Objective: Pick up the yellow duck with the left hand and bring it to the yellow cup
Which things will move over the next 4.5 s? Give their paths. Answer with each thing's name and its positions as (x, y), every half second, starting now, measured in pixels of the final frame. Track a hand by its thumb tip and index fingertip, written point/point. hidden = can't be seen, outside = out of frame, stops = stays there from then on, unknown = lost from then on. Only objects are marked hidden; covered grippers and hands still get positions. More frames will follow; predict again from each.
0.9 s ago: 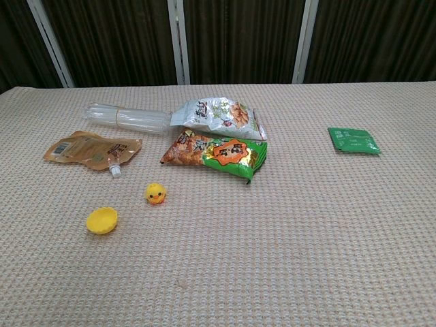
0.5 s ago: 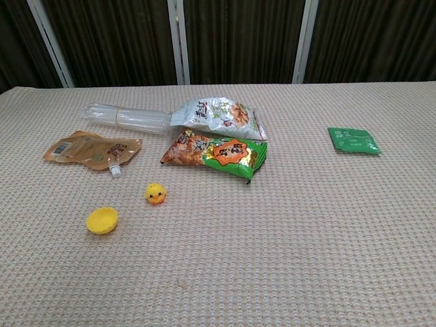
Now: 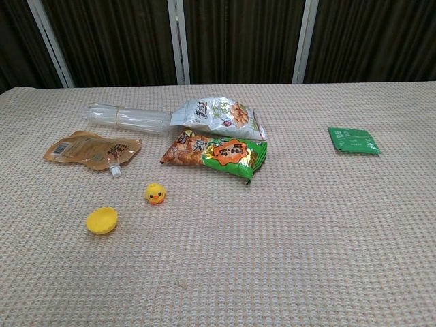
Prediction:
yellow toy duck: (155, 193) (155, 193) (155, 193) (155, 193) (156, 193) (154, 189) (134, 180) (88, 199) (90, 210) (102, 219)
left robot hand: outside outside (108, 189)/(124, 155) (147, 200)/(157, 172) (150, 202)/(158, 181) (152, 199)/(159, 181) (131, 191)/(139, 172) (82, 211)/(95, 190) (83, 219)/(97, 199) (90, 222)/(110, 198)

